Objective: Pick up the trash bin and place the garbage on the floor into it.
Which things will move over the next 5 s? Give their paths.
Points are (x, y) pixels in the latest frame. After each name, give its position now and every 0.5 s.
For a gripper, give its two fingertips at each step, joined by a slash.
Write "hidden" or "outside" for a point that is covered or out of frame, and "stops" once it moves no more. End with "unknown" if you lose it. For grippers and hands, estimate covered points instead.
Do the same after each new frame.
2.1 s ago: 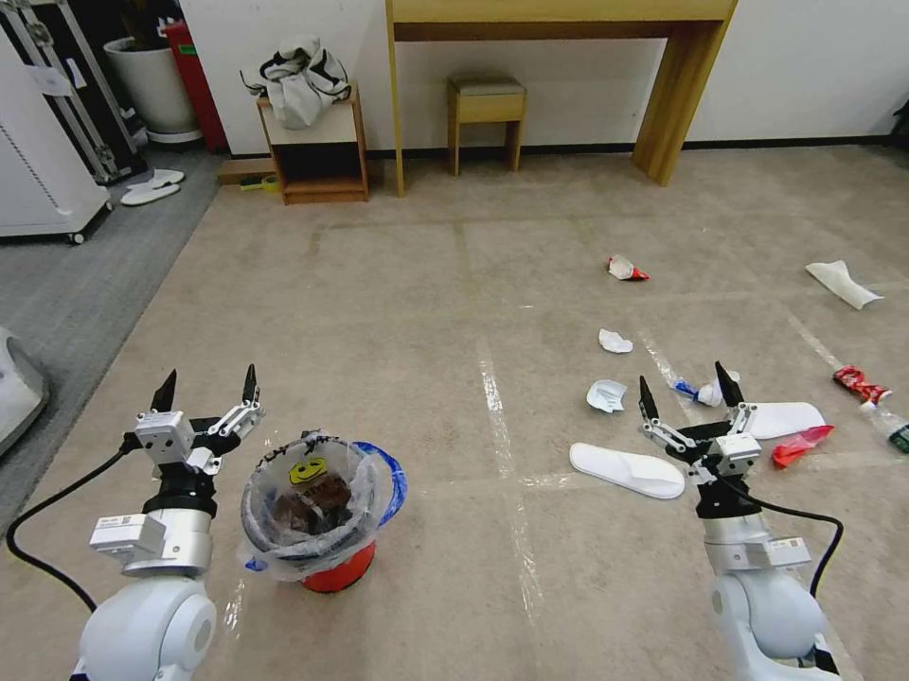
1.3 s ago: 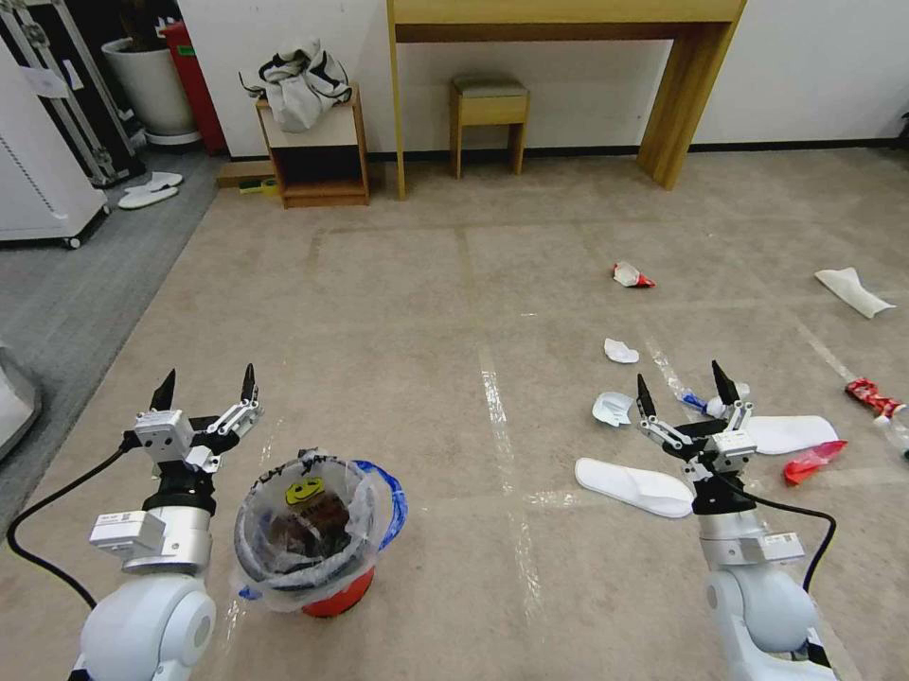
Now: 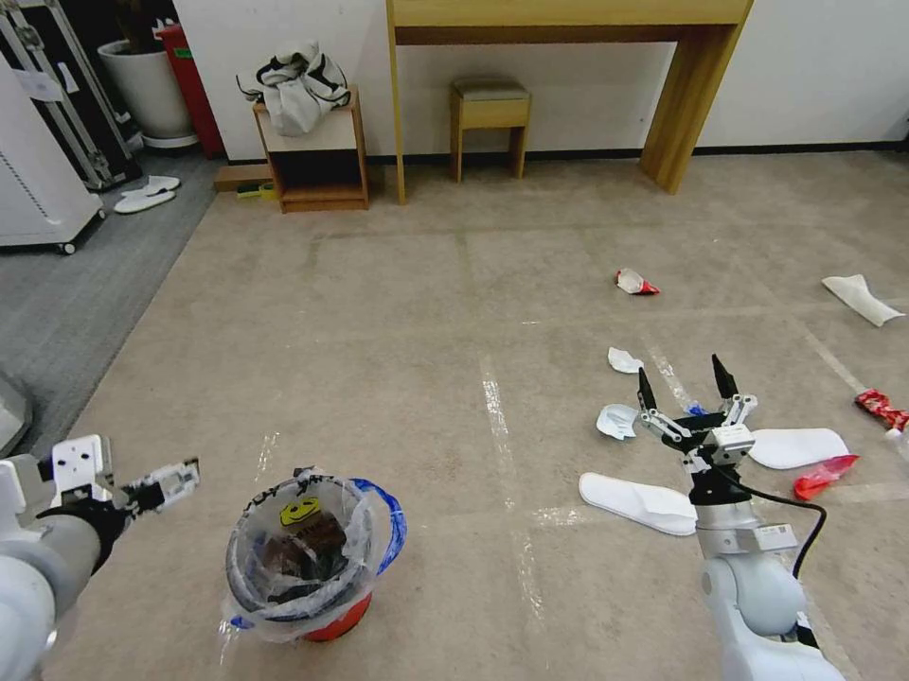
robot's left gripper: (110, 482)/(197, 458) (189, 563)/(264, 528) (230, 560)/(300, 528) (198, 558)/(272, 530) (166, 556)/(240, 522) (178, 570)/(247, 535) (189, 579)/(255, 546) (197, 577)/(260, 546) (209, 584)/(260, 559) (233, 586)/(250, 577) (248, 588)/(251, 586)
robot's right gripper: (718, 360)/(644, 372) (714, 360)/(642, 372) (712, 365)/(641, 377) (708, 368)/(638, 379) stops

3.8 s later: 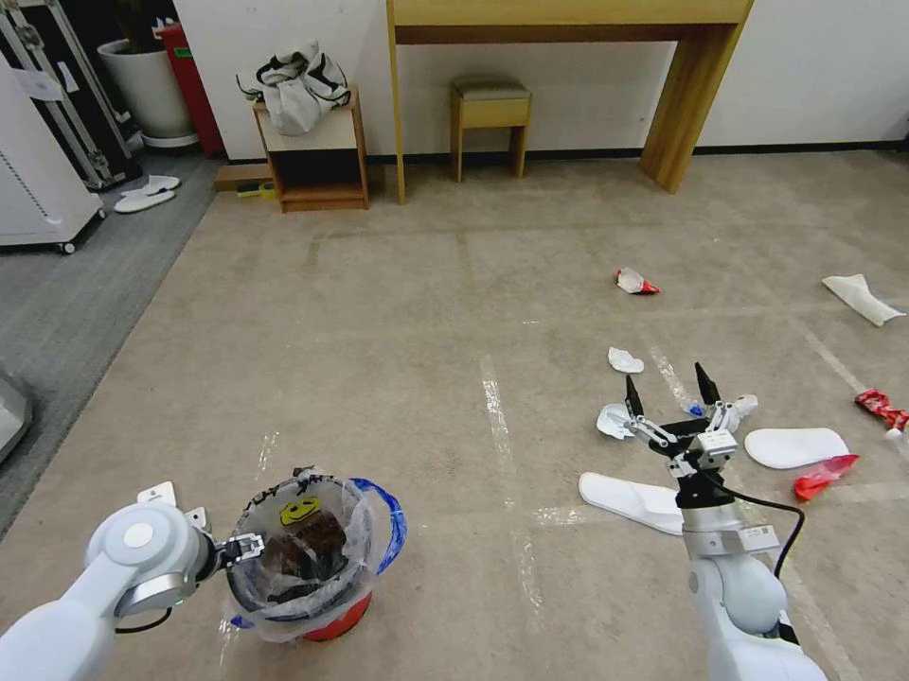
red trash bin with plastic liner: (313, 555) (316, 557) (320, 559) (320, 554) (308, 524) (297, 494) (307, 492) (308, 485) stops
white slipper: (642, 504) (642, 504) (642, 504) (642, 504) (642, 504) (642, 504) (642, 504) (642, 504) (630, 498) (593, 484) (532, 464)
robot's left gripper: (198, 583)/(261, 551) (222, 586)/(254, 571) (245, 586)/(248, 585) (253, 588)/(256, 587) (243, 560)/(246, 559) (222, 522)/(225, 520) (240, 518)/(242, 516) (239, 508)/(242, 507) stops
robot's right gripper: (701, 368)/(632, 379) (698, 368)/(629, 380) (701, 368)/(631, 380) (706, 370)/(635, 381) (707, 372)/(638, 381) (745, 386)/(671, 387) (809, 426)/(725, 418) (810, 424)/(725, 416) (800, 422)/(717, 415) stops

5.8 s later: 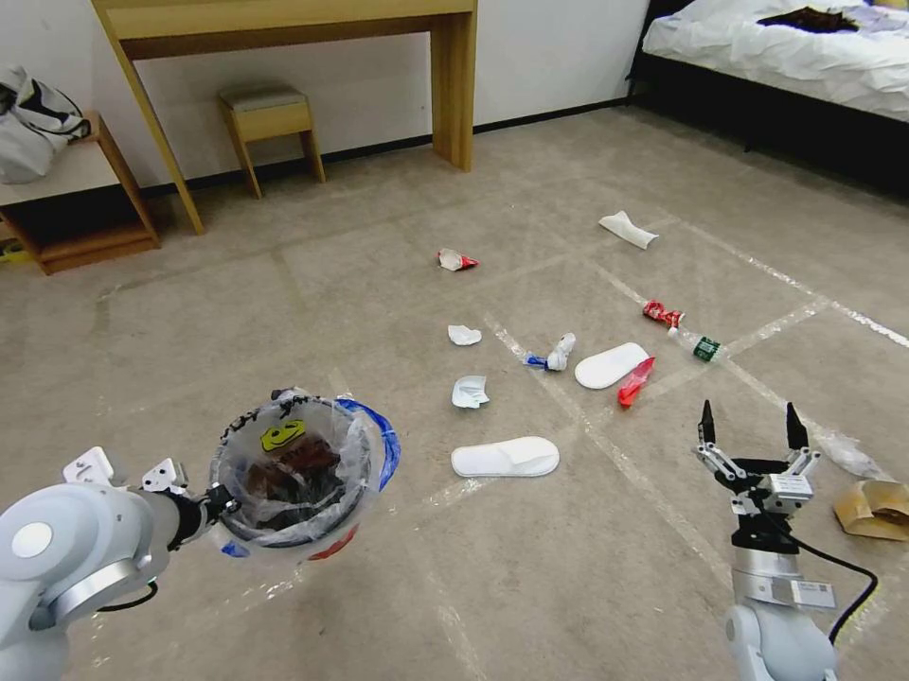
red trash bin with plastic liner: (300, 477) (293, 480) (285, 487) (278, 494) (278, 496) (277, 495) stops
white slipper: (506, 457) (506, 457) (506, 457) (506, 457) (506, 459) (507, 475) (509, 497) (514, 526) (519, 552) (519, 564) (520, 572)
robot's left gripper: (233, 508)/(236, 506) (228, 511)/(231, 509) (216, 523)/(219, 521) stops
robot's right gripper: (793, 408)/(710, 405) (788, 402)/(706, 400) (779, 401)/(697, 401) (778, 401)/(696, 401) (779, 400)/(696, 400) (774, 401)/(693, 401) (772, 400)/(692, 400) (770, 401)/(690, 401) (768, 399)/(689, 399) (750, 388)/(673, 396) (637, 412)/(601, 466)

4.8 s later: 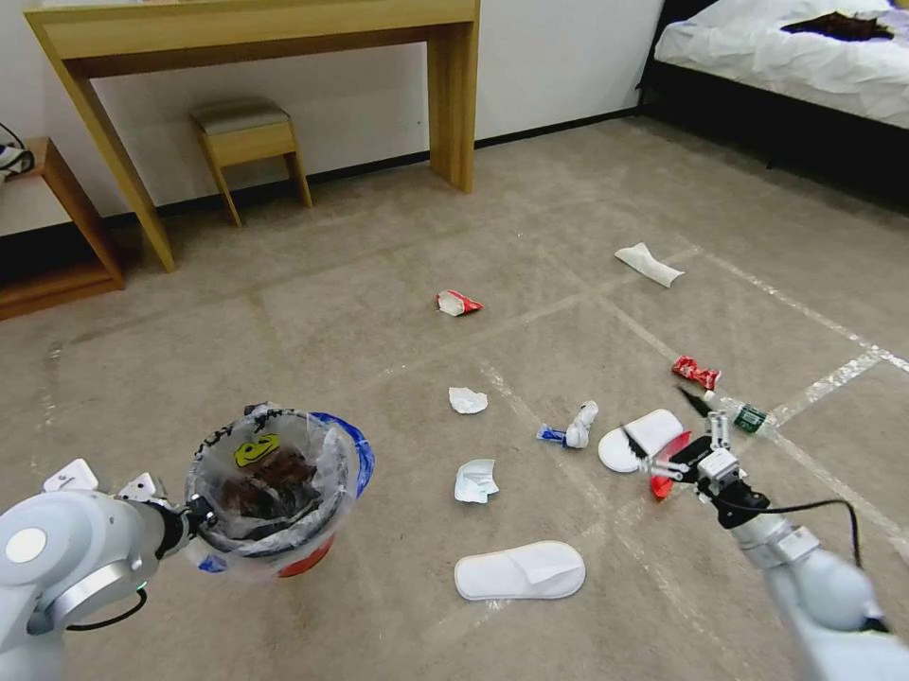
red trash bin with plastic liner: (277, 491) (284, 487) (290, 487) (291, 489) (292, 491) (293, 494) (295, 495) stops
robot's left gripper: (211, 522)/(213, 520) (219, 518)/(221, 516) (225, 514)/(228, 512) (229, 523)/(232, 521) (227, 524)/(229, 521) (229, 522)/(232, 520) (230, 527)/(232, 525) (233, 529)/(235, 527) stops
robot's right gripper: (685, 387)/(627, 423) (597, 439)/(578, 500) (594, 494)/(598, 562) (578, 530)/(589, 599) (532, 529)/(541, 590) (567, 539)/(577, 599) (584, 545)/(595, 602) (595, 528)/(602, 581) (574, 518)/(577, 567) (570, 524)/(573, 572) (564, 525)/(568, 573)

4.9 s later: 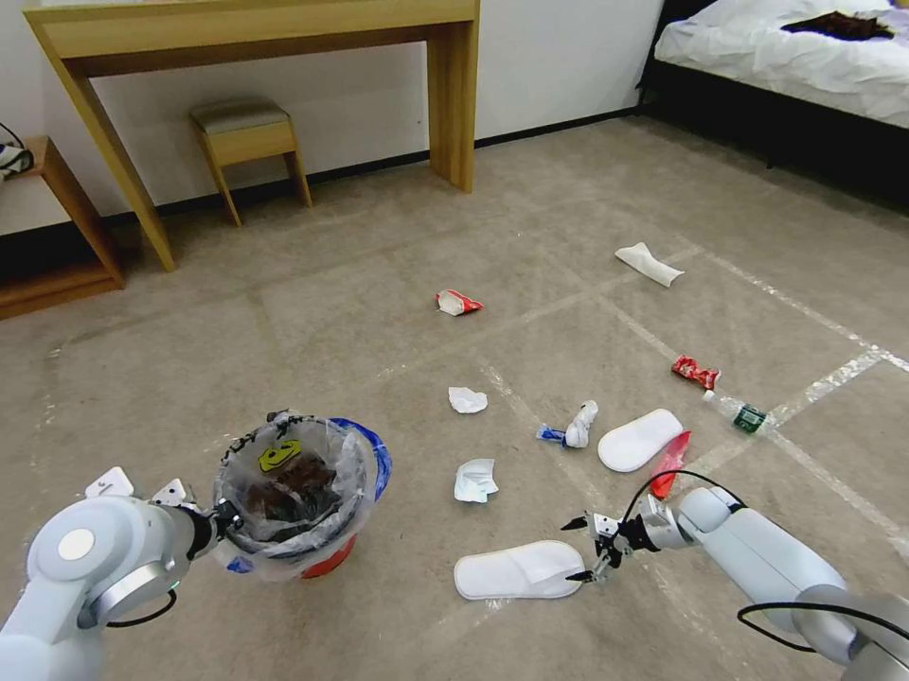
white slipper: (520, 572) (520, 572) (520, 572) (520, 572) (520, 572) (520, 572) (520, 573) (520, 574) (520, 574) (523, 556) (532, 514)
robot's right gripper: (565, 527)/(569, 575) (554, 519)/(557, 566) (529, 522)/(532, 569) (522, 539)/(527, 588) (531, 542)/(534, 590) (533, 543)/(534, 590) (535, 544)/(534, 588) (536, 553)/(534, 577) (528, 560)/(528, 560) (535, 550)/(535, 550) (525, 500)/(525, 500)

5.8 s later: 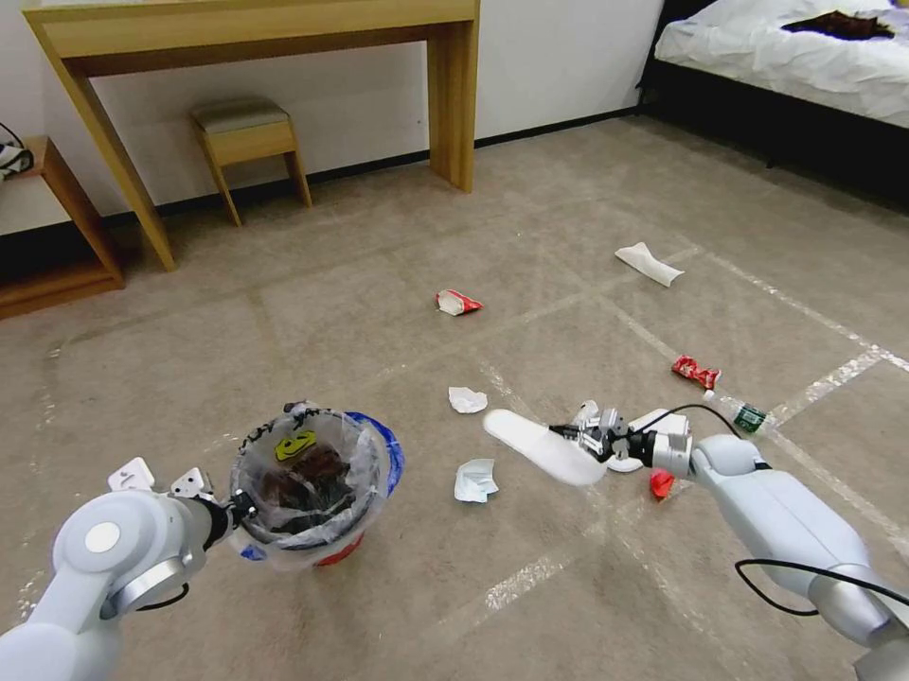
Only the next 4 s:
red trash bin with plastic liner: (314, 485) (324, 496) (333, 507) (342, 505) (351, 499) (359, 493) (358, 488) (355, 483) (351, 477)
white slipper: (545, 447) (534, 393) (522, 340) (474, 326) (417, 321) (359, 317) (330, 348) (308, 388) (299, 409)
robot's left gripper: (253, 513)/(255, 512) (263, 521)/(265, 519) (271, 528)/(273, 527) (292, 528)/(294, 527) (299, 518)/(302, 517) (301, 514)/(303, 512) (298, 510)/(301, 509) (294, 506)/(297, 505) (292, 500)/(295, 498)
robot's right gripper: (555, 427)/(555, 427) (551, 374)/(551, 374) (545, 317)/(545, 317) (515, 278)/(515, 278) (457, 268)/(456, 268) (380, 280)/(380, 280) (347, 319)/(347, 319) (327, 363)/(327, 364) (314, 399)/(314, 399)

